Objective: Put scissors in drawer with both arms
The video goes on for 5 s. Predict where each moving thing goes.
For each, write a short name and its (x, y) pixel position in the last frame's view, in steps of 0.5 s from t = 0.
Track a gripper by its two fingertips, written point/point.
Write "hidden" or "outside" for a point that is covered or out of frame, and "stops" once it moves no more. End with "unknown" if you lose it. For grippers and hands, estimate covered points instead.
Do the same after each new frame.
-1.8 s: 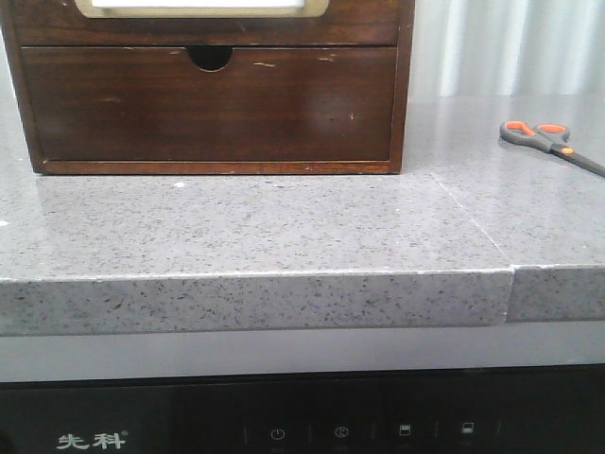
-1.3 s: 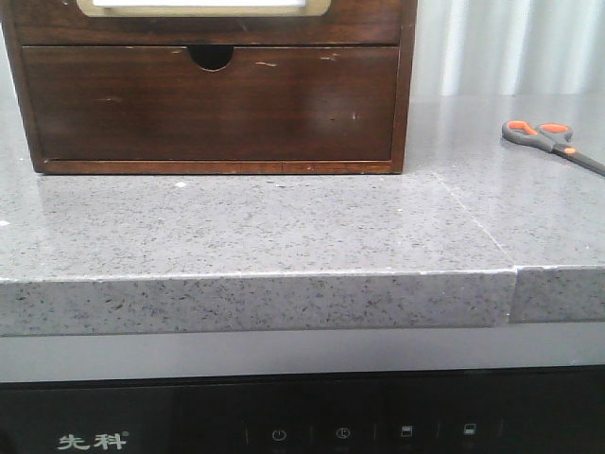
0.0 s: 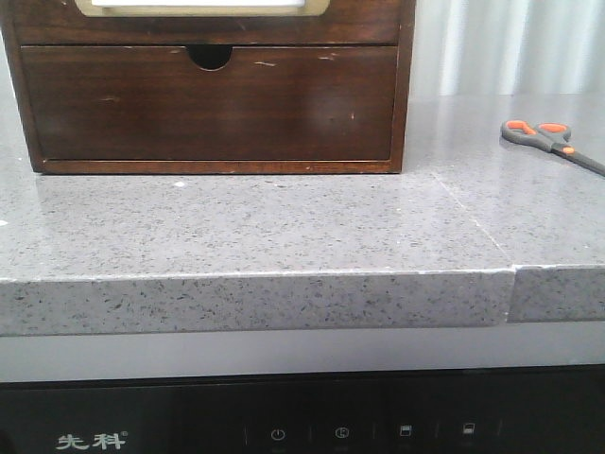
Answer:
wooden drawer with white handle: (206, 13) (206, 13) (206, 13) (206, 13) (206, 13) (206, 13) (206, 14) (198, 24) (194, 31) stops
left gripper: outside outside outside (62, 84)/(57, 0) (124, 55)/(121, 0) (142, 26)/(142, 0) (138, 22)/(138, 0) (77, 34)/(75, 0) (50, 58)/(46, 0) (52, 84)/(45, 0) outside

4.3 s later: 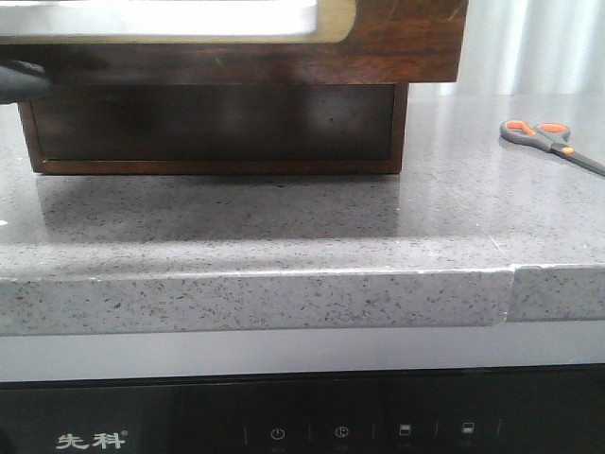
grey and orange scissors: (552, 144) (552, 144) (552, 144) (552, 144) (552, 144) (552, 144) (552, 144) (552, 144) (552, 144) (559, 98) (570, 19)
right gripper: outside outside outside outside outside outside (571, 140)/(603, 137) (557, 149)/(599, 147) (558, 158)/(586, 155) (571, 111)/(586, 109) (581, 27)/(595, 27)

